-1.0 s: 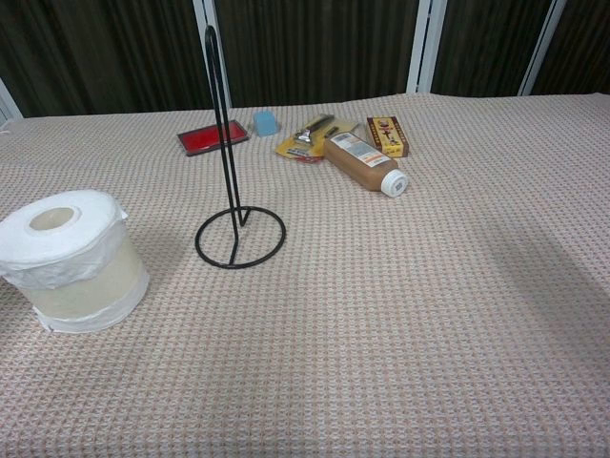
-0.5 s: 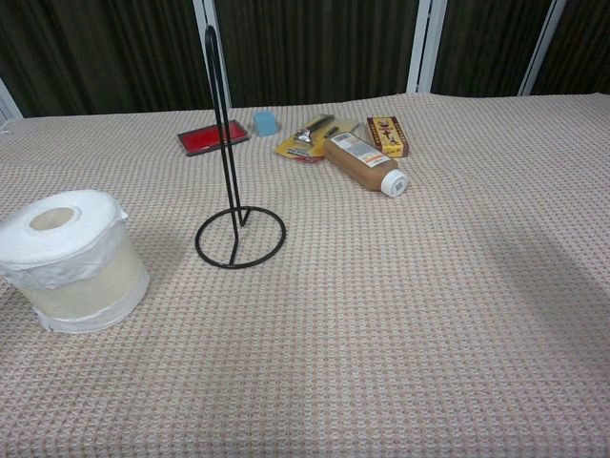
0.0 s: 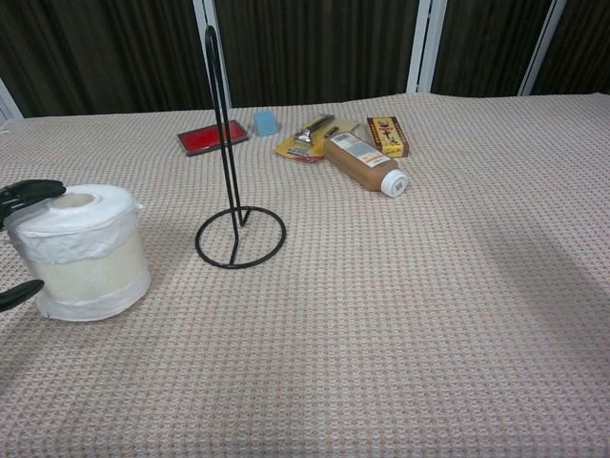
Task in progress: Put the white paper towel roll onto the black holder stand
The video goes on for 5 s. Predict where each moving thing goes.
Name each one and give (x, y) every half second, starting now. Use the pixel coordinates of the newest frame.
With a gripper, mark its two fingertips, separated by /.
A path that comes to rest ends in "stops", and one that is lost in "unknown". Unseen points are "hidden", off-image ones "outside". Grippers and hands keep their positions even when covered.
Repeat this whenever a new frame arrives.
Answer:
white paper towel roll: (79, 251) (84, 242) (74, 217) (53, 118) hidden hidden (207, 2) (218, 21) (225, 82) (238, 203) (238, 203)
black robot gripper: (65, 188)/(44, 283) (71, 175)/(76, 263) (62, 162)/(57, 211) (13, 61)/(9, 113) outside outside outside (191, 0)/(189, 0) (195, 0)/(201, 0) (191, 0)/(196, 0) outside

